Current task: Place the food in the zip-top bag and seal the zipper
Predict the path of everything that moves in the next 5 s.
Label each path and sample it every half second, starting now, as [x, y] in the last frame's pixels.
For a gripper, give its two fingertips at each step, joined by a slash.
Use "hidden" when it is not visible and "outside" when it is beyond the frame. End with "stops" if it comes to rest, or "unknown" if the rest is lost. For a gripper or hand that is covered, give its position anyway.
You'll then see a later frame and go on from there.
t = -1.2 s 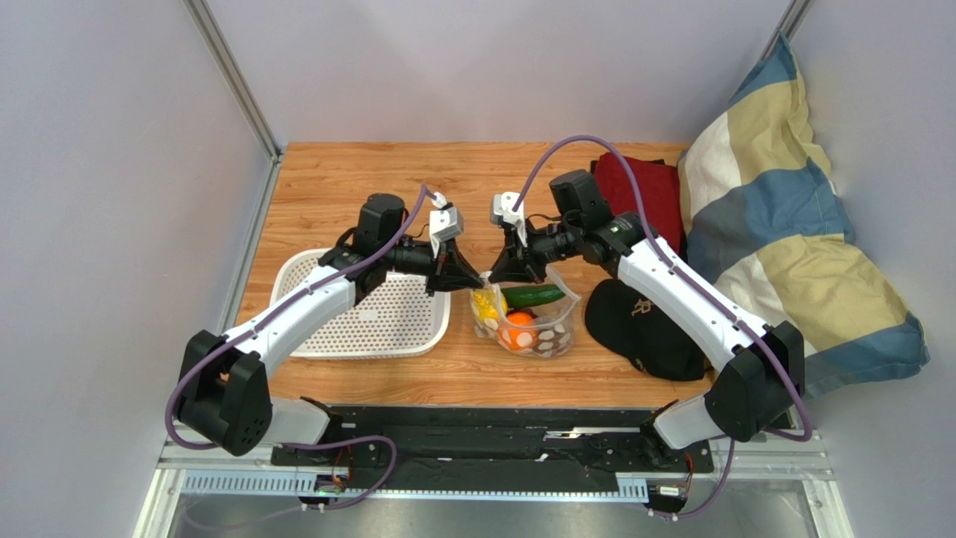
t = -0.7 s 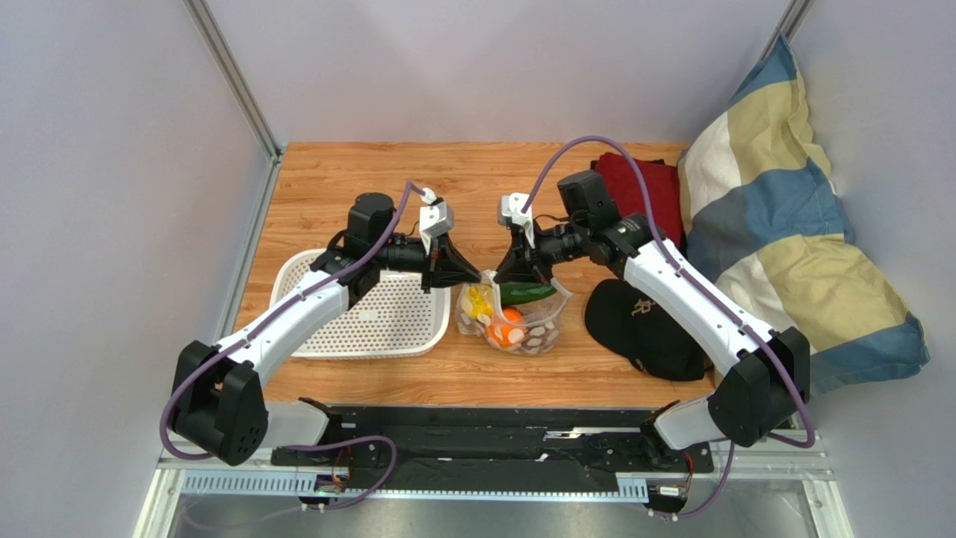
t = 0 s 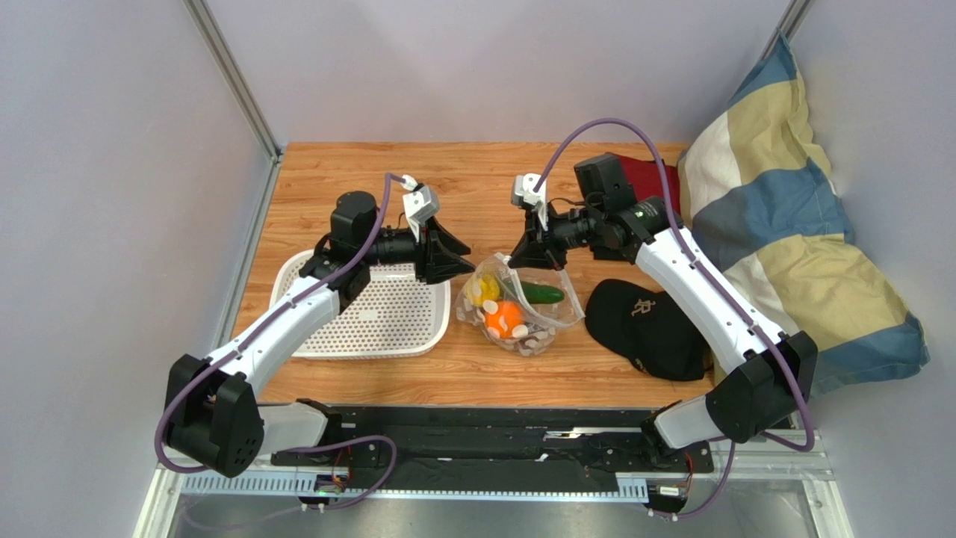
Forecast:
clear polka-dot zip-top bag: [518, 305] [518, 309] [518, 311] [516, 312] [514, 313] [514, 314] [510, 310] [504, 304] [498, 295] [502, 291] [509, 286]
green cucumber: [536, 293] [533, 296] [531, 297] [528, 301] [524, 305] [523, 305] [519, 299] [510, 290] [503, 280] [507, 274] [515, 268]
orange fruit: [503, 318] [501, 321] [500, 323] [499, 325] [497, 327] [496, 329] [495, 323] [491, 314] [487, 305] [493, 301] [507, 297]
yellow toy food: [485, 291] [483, 297] [482, 299] [479, 301] [478, 302] [478, 302] [474, 302] [467, 298] [461, 293] [463, 293] [474, 294]
robot's left gripper: [472, 252]/[476, 268] [485, 257]/[488, 277] [489, 267]/[489, 267] [470, 244]/[470, 244] [482, 256]/[485, 278] [487, 272]/[487, 280] [485, 273]/[485, 273] [466, 257]/[466, 257] [455, 244]/[455, 244] [450, 240]/[450, 240] [451, 249]/[451, 249]
robot's right gripper: [509, 263]/[509, 263] [503, 269]/[503, 269] [498, 272]/[498, 271] [511, 279]/[511, 278] [510, 277]/[510, 276] [495, 277]/[495, 277] [494, 277]/[494, 276] [512, 273]/[512, 272] [550, 283]/[550, 283] [585, 286]/[585, 285] [599, 260]/[599, 259]

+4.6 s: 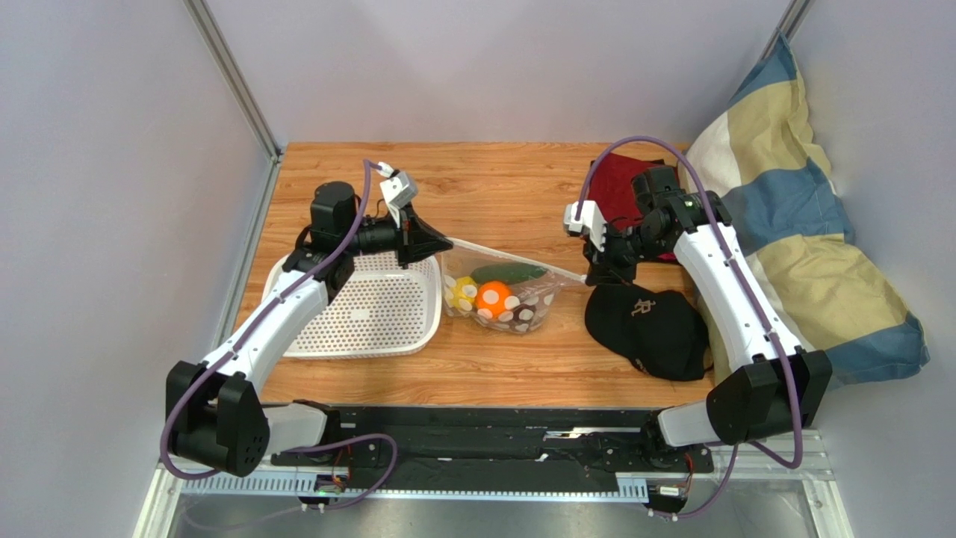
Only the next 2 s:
green cucumber: [508, 272] [518, 272] [524, 286] [530, 278] [533, 277]
orange fruit: [494, 300] [510, 300] [513, 312] [510, 292] [513, 284]
yellow toy food: [465, 293] [477, 300] [478, 314] [479, 293] [482, 284]
robot's left gripper: [451, 242]/[451, 242] [447, 265]/[447, 265] [458, 262]/[458, 262] [457, 212]/[473, 223] [410, 171]/[439, 186]
robot's right gripper: [589, 281]/[589, 281] [602, 260]/[602, 260] [592, 264]/[592, 264] [577, 246]/[590, 231] [578, 229]/[608, 211]

